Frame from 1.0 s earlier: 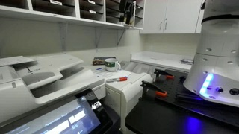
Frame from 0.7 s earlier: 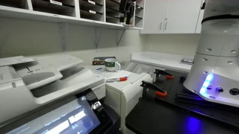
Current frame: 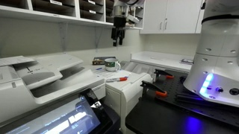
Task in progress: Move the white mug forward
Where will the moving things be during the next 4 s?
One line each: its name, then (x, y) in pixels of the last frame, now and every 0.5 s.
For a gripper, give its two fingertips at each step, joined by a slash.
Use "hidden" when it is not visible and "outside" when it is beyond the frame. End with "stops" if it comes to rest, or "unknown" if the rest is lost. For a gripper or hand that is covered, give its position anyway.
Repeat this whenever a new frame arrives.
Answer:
white mug with green print: (112, 65) (112, 65) (112, 65) (114, 65) (117, 64) (121, 64) (124, 64) (127, 67) (128, 68)
gripper: (120, 45)/(115, 46) (112, 58)/(107, 61) (111, 63)/(107, 65) (111, 64)/(110, 64) (112, 62)/(111, 63) (115, 59)/(114, 60) (121, 63)/(120, 63) (123, 65)/(123, 66) (124, 65)/(124, 66)

